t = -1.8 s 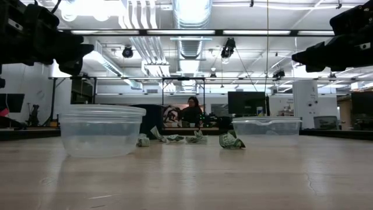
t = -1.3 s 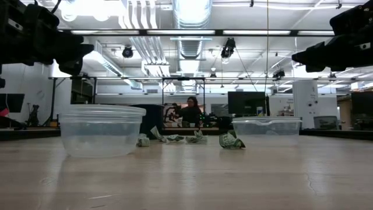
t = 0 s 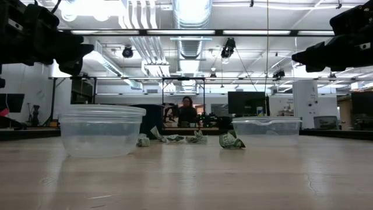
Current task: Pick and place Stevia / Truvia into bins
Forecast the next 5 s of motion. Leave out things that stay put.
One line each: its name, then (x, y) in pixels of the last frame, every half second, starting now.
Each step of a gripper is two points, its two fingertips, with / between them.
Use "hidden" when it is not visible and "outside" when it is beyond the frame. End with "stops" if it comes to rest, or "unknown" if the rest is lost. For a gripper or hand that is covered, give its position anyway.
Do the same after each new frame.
robot's right gripper: (296, 57)/(293, 58) (296, 57)/(293, 58) outside outside (297, 23)/(299, 24) (297, 55)/(300, 55) (287, 78)/(289, 77) (287, 107)/(286, 107) (278, 111)/(277, 111) (279, 114)/(274, 112) (280, 116)/(276, 114)

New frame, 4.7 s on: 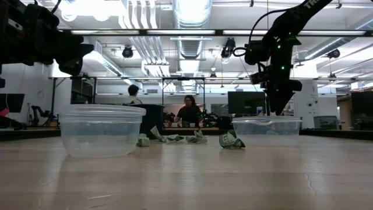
crumpled dollar bill: (272, 132) (272, 132) (272, 132) (272, 132) (271, 132) (268, 130) (258, 120) (250, 98) (249, 94) (250, 100) (256, 101)
robot's right gripper: (278, 114)/(273, 112) (279, 122)/(276, 121) (270, 129)/(269, 130) (272, 138)/(271, 137) (275, 136)/(274, 135) (271, 136)/(271, 136) (251, 128)/(251, 128) (239, 93)/(239, 93) (252, 84)/(251, 84) (246, 100)/(246, 100) (255, 98)/(254, 98)

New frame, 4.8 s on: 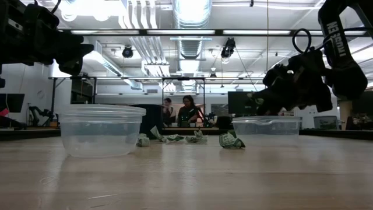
crumpled dollar bill: (255, 100) (259, 103) (259, 104) (258, 104) (254, 105) (254, 105) (258, 96) (263, 87) (264, 84) stops
robot's right gripper: (253, 98)/(253, 98) (257, 101)/(257, 101) (257, 102)/(257, 102) (257, 102)/(256, 102) (262, 97)/(253, 106) (264, 93)/(249, 105) (264, 80)/(250, 89) (261, 81)/(260, 82) (264, 78)/(259, 81) (268, 74)/(251, 83) (259, 78)/(256, 80)

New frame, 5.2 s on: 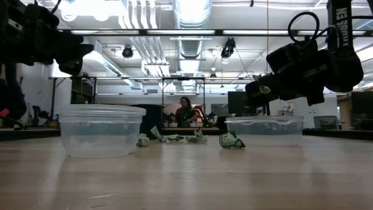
crumpled dollar bill: (261, 84) (257, 81) (251, 82) (248, 83) (247, 83) (245, 82) (247, 85) stops
robot's left gripper: (91, 52)/(83, 46) (91, 52)/(83, 46) (91, 52)/(83, 46) (92, 39)/(84, 31) (93, 22)/(85, 14) (116, 31)/(112, 22) (161, 56)/(161, 48) (199, 62)/(200, 54) (223, 68)/(224, 59) (225, 66)/(227, 58) (234, 72)/(237, 64)
robot's right gripper: (259, 82)/(258, 82) (265, 72)/(251, 79) (266, 71)/(245, 81) (262, 74)/(243, 82) (262, 74)/(243, 82) (260, 73)/(242, 80) (260, 76)/(242, 84) stops

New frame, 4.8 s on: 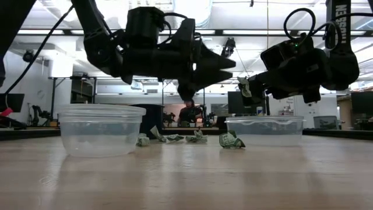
crumpled dollar bill: (245, 87) (245, 87) (245, 87) (245, 87) (245, 88) (246, 88) (246, 89) (255, 139) stops
robot's left gripper: (231, 72)/(233, 64) (235, 76)/(238, 69) (235, 77)/(238, 69) (235, 77)/(238, 69) (236, 78)/(240, 71) (237, 80)/(241, 72) (240, 78)/(243, 70) (240, 77)/(243, 69) (228, 78)/(231, 72) (196, 60)/(196, 55) (148, 54)/(145, 50)

